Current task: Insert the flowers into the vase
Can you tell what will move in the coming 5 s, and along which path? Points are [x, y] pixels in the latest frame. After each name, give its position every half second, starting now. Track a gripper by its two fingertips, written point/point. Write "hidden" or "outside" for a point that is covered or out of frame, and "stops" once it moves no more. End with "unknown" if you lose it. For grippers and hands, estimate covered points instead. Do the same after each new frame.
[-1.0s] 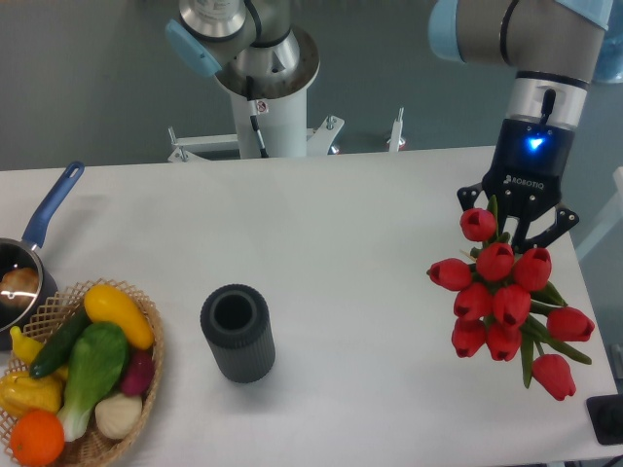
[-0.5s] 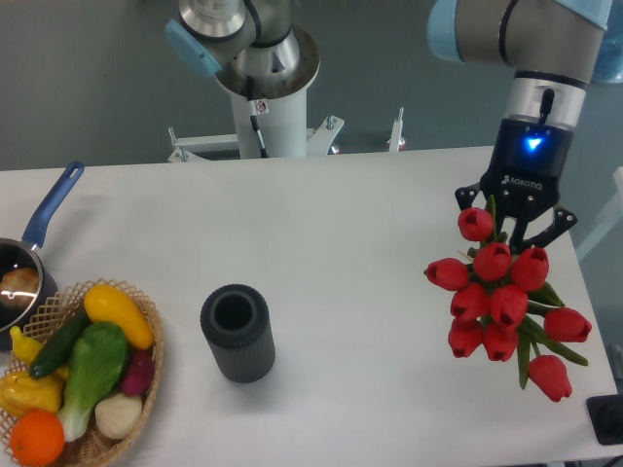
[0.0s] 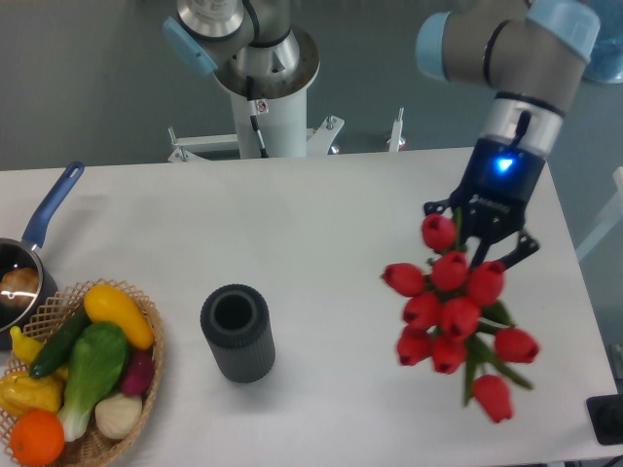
red tulip bouquet: [457, 310] [361, 319] [258, 291] [205, 258] [208, 231] [213, 226] [218, 221] [223, 224] [226, 238] [228, 245] [228, 249]
gripper: [460, 300]/[444, 293] [378, 322]/[363, 313] [280, 320]/[268, 308] [224, 303]/[214, 289] [220, 278]/[211, 265] [217, 268]/[208, 254] [220, 270]/[211, 257] [227, 282]/[218, 269] [232, 290]/[223, 276] [233, 293]/[223, 280] [233, 296]/[224, 283]

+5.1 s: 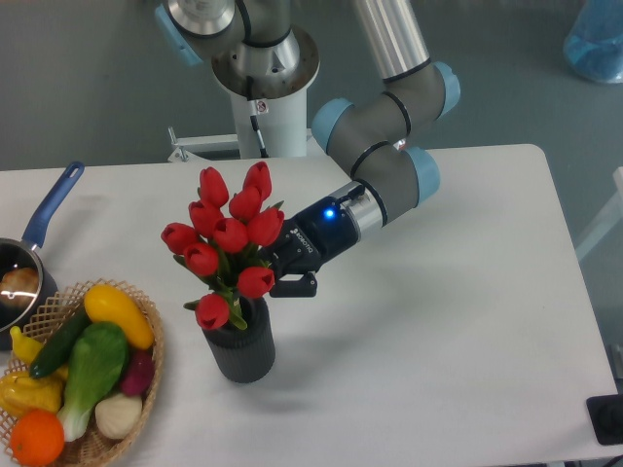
red tulip bouquet: [228, 249] [229, 258] [230, 267] [231, 276] [230, 282] [224, 290] [227, 299] [227, 304] [224, 304] stops
gripper: [233, 296]/[223, 284] [235, 304]/[226, 292] [237, 310]/[228, 298] [238, 314]/[230, 302] [240, 318]/[231, 306] [245, 322]/[230, 301] [253, 327]/[228, 293] [261, 330]/[228, 285] [267, 331]/[232, 284] [290, 312]/[251, 268] [354, 298]/[307, 262]

